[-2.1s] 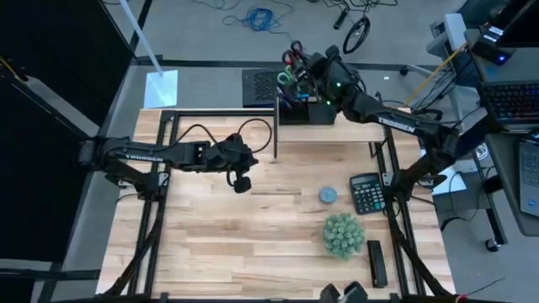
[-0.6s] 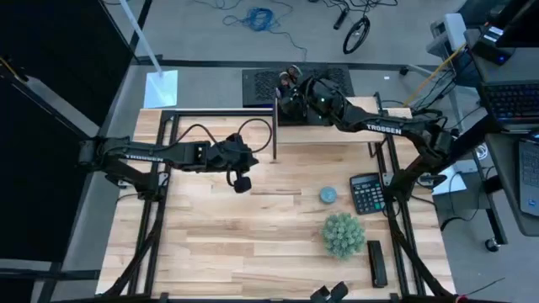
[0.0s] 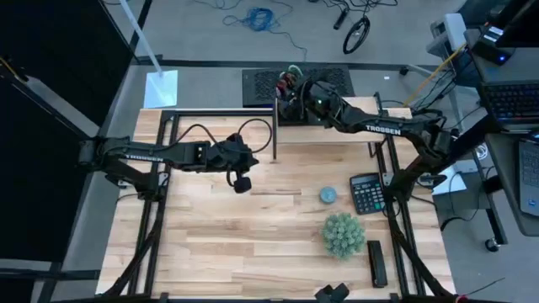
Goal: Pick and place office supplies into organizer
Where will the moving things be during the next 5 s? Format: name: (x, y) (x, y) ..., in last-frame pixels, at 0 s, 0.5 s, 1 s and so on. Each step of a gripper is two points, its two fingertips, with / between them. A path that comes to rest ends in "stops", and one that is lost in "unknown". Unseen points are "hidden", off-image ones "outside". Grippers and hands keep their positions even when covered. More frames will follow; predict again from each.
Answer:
right gripper: (283, 93)/(291, 82) (290, 107)/(297, 93) (312, 135)/(316, 121) (324, 159)/(326, 143) (323, 175)/(324, 158) (321, 190)/(321, 174) (323, 197)/(323, 180) (325, 201)/(325, 183) (326, 202)/(325, 187) (324, 201)/(323, 187) (312, 182)/(311, 169)

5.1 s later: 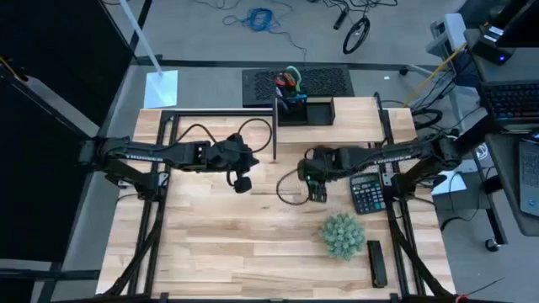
left gripper: (259, 162)/(259, 160) (259, 162)/(259, 160) (259, 162)/(259, 160) (259, 162)/(259, 160) (259, 162)/(259, 160) (259, 162)/(259, 160) (259, 162)/(259, 160) (259, 162)/(259, 160) (259, 162)/(259, 160) (261, 167)/(261, 165) (268, 179)/(268, 178)
right gripper: (309, 178)/(308, 165) (314, 126)/(317, 112) (313, 111)/(318, 97) (312, 114)/(319, 101) (313, 116)/(320, 102) (313, 117)/(320, 100) (313, 118)/(321, 98) (322, 131)/(327, 111) (333, 147)/(335, 128) (341, 174)/(338, 155) (350, 208)/(341, 190)

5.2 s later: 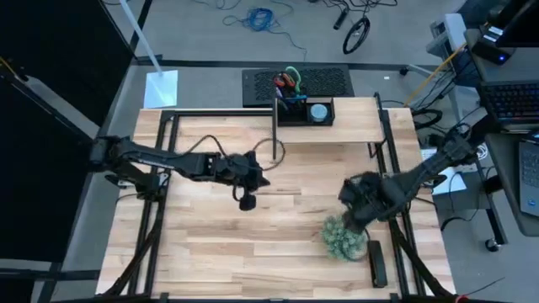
green potted succulent: (343, 235) (343, 235) (342, 234) (332, 231) (311, 225) (303, 225) (302, 226) (301, 228) (300, 228) (299, 229) (304, 224)
left gripper: (270, 184)/(270, 183) (283, 200)/(283, 196) (288, 209)/(289, 198) (289, 217)/(290, 204) (287, 219)/(289, 206) (284, 226)/(288, 213) (284, 231)/(289, 216) (286, 233)/(292, 218) (287, 234)/(292, 217) (287, 235)/(293, 215) (291, 228)/(294, 209)
right gripper: (353, 222)/(343, 205) (369, 256)/(363, 230) (354, 256)/(354, 229) (334, 249)/(340, 225) (315, 241)/(322, 219) (308, 241)/(317, 220) (305, 243)/(316, 222) (305, 242)/(316, 222) (304, 243)/(315, 222) (303, 243)/(313, 223) (305, 239)/(316, 219)

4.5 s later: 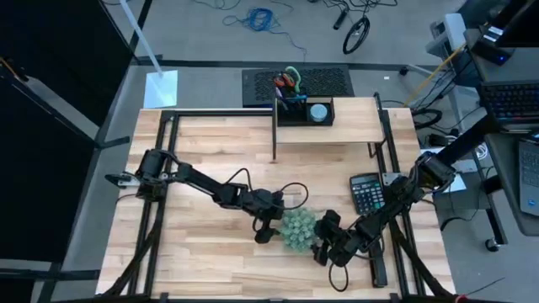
green potted succulent: (299, 229) (304, 224) (304, 221) (302, 219) (302, 218) (303, 220) (303, 220) (302, 223) stops

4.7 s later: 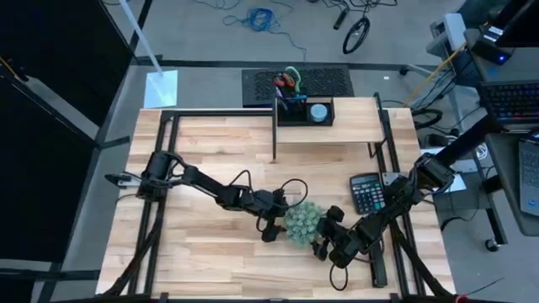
right gripper: (306, 238)/(318, 217) (306, 239)/(318, 218) (307, 239)/(319, 218) (308, 237)/(320, 213) (309, 236)/(321, 211) (309, 237)/(320, 214) (312, 238)/(322, 216) (318, 239)/(329, 216) (313, 237)/(325, 215) stops

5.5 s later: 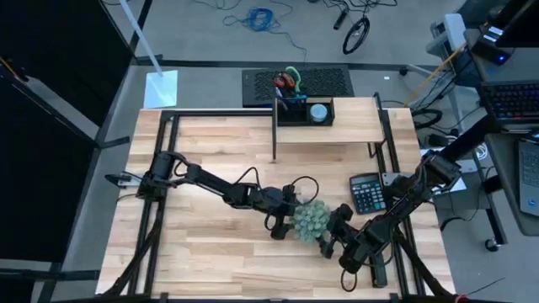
green potted succulent: (311, 221) (317, 208) (323, 196) (328, 184) (334, 165) (340, 146) (346, 133) (348, 124) (348, 117) stops
left gripper: (301, 226)/(304, 205) (307, 214)/(309, 194) (314, 202)/(315, 182) (320, 190)/(320, 170) (326, 172)/(324, 152) (332, 155)/(329, 135) (338, 141)/(334, 122) (341, 140)/(335, 113) (342, 141)/(335, 106) (341, 143)/(334, 108) (338, 140)/(331, 105)
right gripper: (313, 235)/(325, 213) (317, 223)/(329, 201) (321, 211)/(332, 190) (325, 199)/(336, 178) (331, 182)/(341, 161) (337, 165)/(346, 144) (340, 151)/(351, 131) (342, 142)/(358, 125) (345, 134)/(365, 120) (349, 134)/(369, 119) (353, 137)/(374, 121)

